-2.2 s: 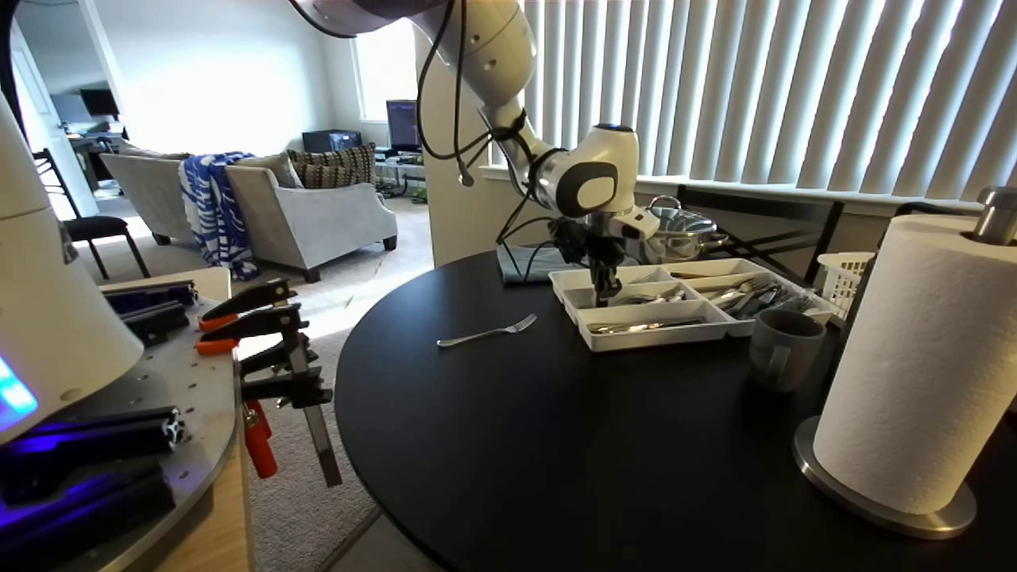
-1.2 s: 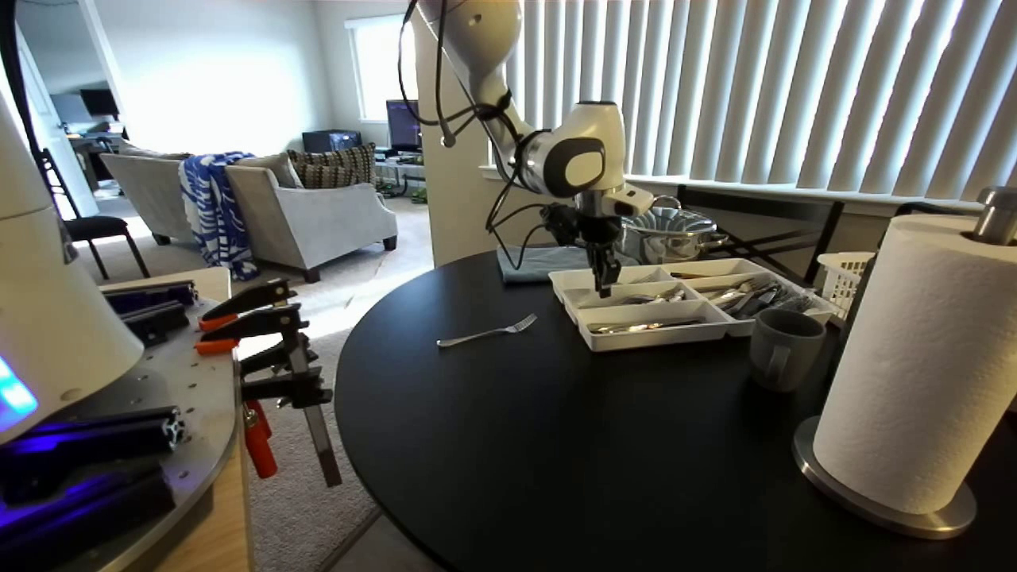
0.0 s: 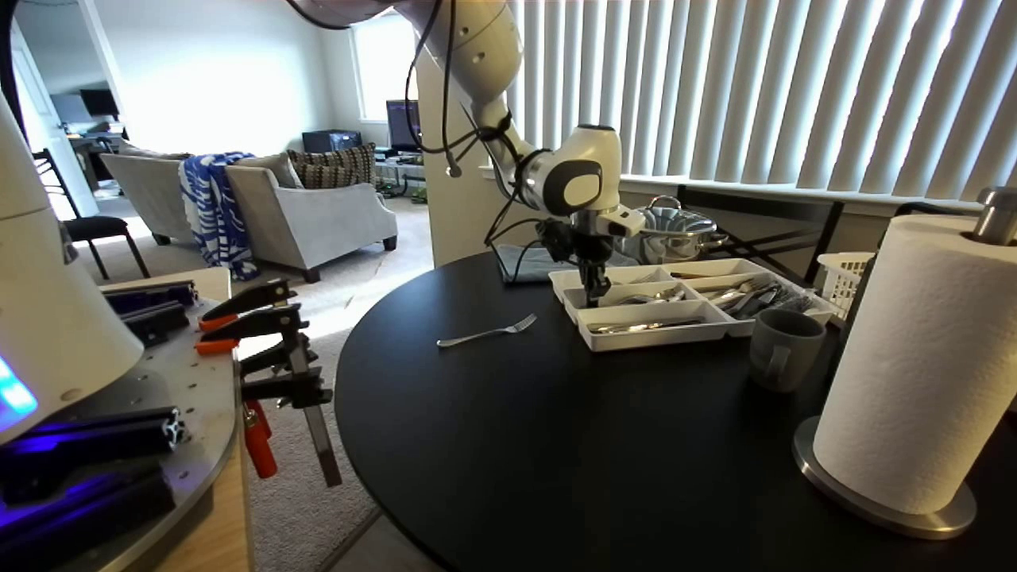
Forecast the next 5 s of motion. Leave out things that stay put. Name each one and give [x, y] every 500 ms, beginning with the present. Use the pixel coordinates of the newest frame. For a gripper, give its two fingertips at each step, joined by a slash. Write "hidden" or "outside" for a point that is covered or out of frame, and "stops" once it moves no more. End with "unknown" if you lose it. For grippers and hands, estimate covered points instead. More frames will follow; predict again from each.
gripper: [592, 308]/[592, 308] [608, 298]/[608, 298] [616, 301]/[615, 300] [615, 311]/[610, 301] [607, 308]/[604, 303] [631, 294]/[628, 290] [619, 267]/[616, 263] [613, 276]/[611, 274] [621, 292]/[613, 281] [624, 302]/[619, 294] [615, 304]/[615, 304]

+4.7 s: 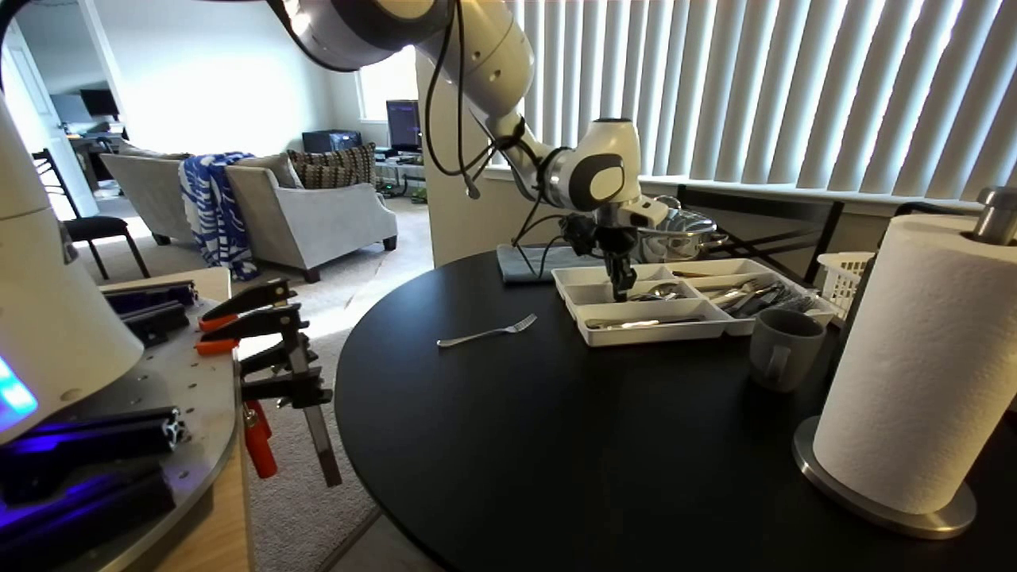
gripper: [622, 302]/[619, 299] [613, 304]/[613, 304] [613, 304]/[613, 304] [618, 307]/[612, 301] [617, 312]/[607, 298] [609, 310]/[606, 305] [620, 307]/[619, 305] [646, 282]/[645, 280] [648, 273]/[646, 270] [636, 286]/[630, 278] [630, 302]/[618, 284]

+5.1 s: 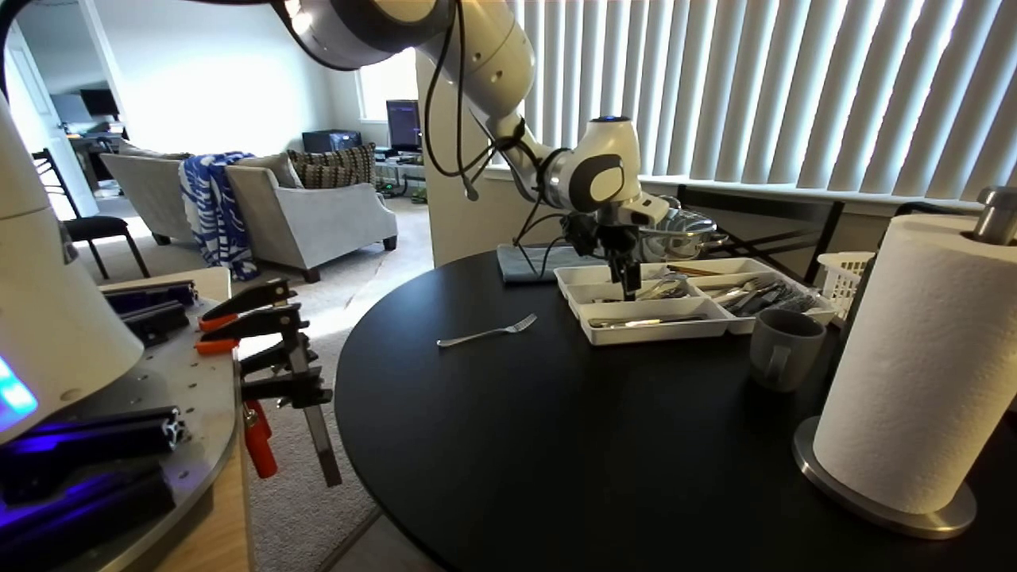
gripper: [630, 302]/[618, 284] [623, 297]/[618, 288] [626, 295]/[626, 295] [630, 302]/[630, 301] [639, 298]/[634, 284] [627, 309]/[620, 290] [620, 309]/[617, 303] [621, 304]/[620, 303] [622, 294]/[622, 293] [638, 295]/[638, 295] [641, 294]/[641, 294]

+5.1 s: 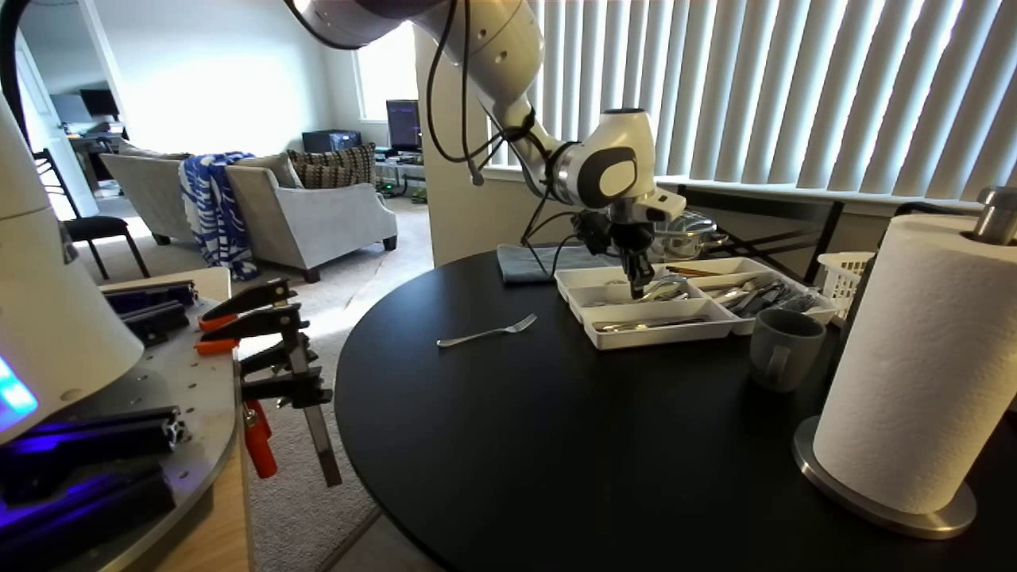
gripper: [638, 297]/[638, 297] [633, 308]/[627, 300] [629, 303]/[628, 302] [630, 300]/[630, 299] [634, 302]/[633, 302] [625, 313]/[618, 303] [624, 313]/[613, 296] [616, 313]/[611, 305] [615, 308]/[613, 305] [637, 281]/[634, 279] [656, 241]/[652, 238]

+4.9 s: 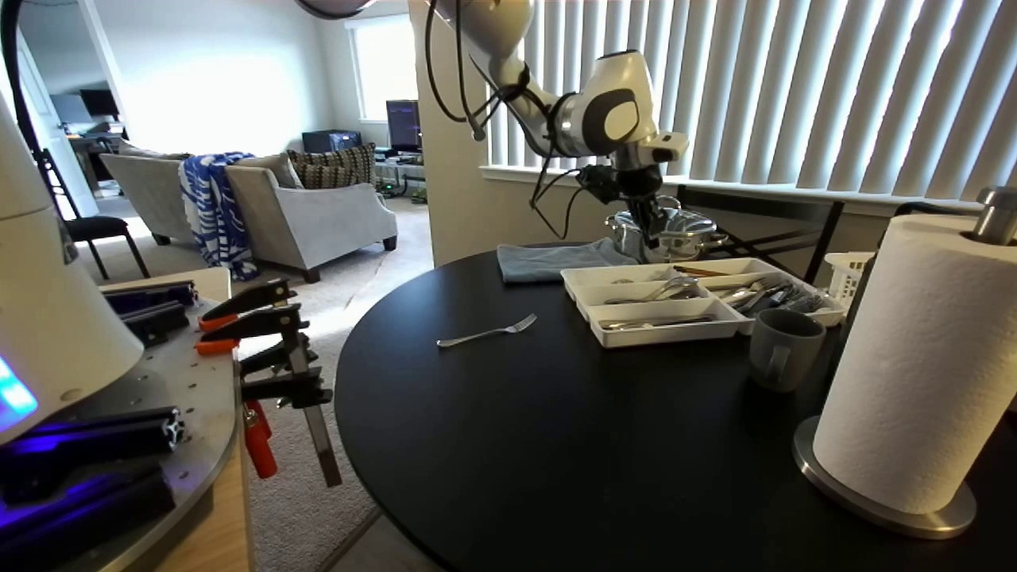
silver spoon: [648, 296] [648, 296] [648, 296] [648, 296] [648, 296] [645, 296] [642, 288] [645, 264] [632, 243] [598, 239] [555, 261]
gripper: [654, 248]/[651, 246] [643, 251]/[640, 248] [623, 284]/[617, 278] [632, 300]/[619, 284] [638, 306]/[631, 297] [630, 309]/[629, 307] [647, 291]/[646, 291] [651, 262]/[650, 262] [636, 245]/[635, 245] [603, 235]/[603, 234] [558, 264]/[558, 264]

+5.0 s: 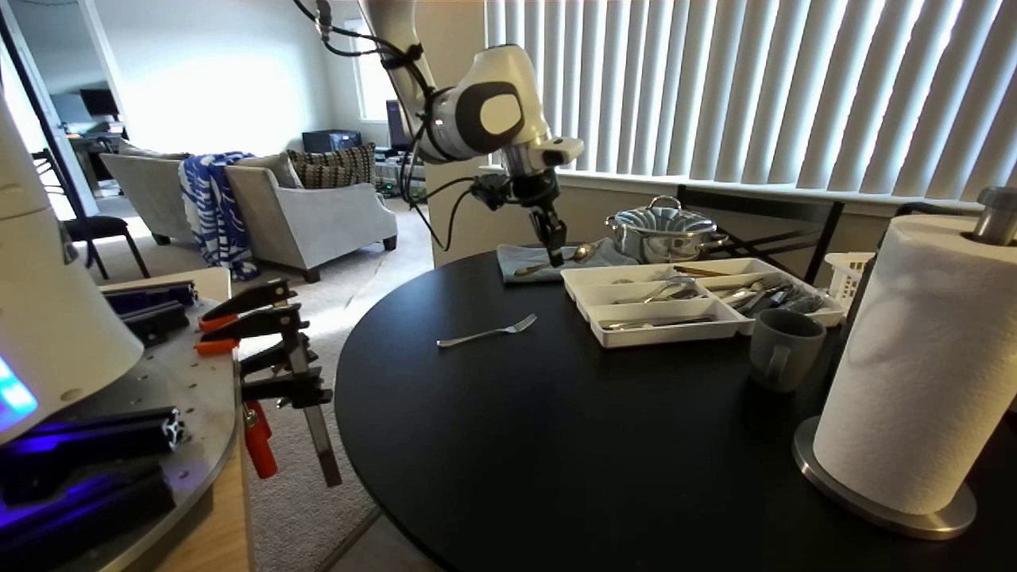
silver spoon: [555, 261] [504, 295] [507, 304] [501, 319] [496, 333] [500, 337] stops
gripper: [558, 264]/[558, 264] [503, 299]/[502, 298] [508, 309]/[508, 309] [498, 341]/[497, 340] [500, 338]/[499, 338] [501, 339]/[500, 337] [516, 339]/[506, 326] [533, 324]/[514, 304] [559, 287]/[538, 269] [612, 265]/[591, 245] [630, 293]/[610, 270]

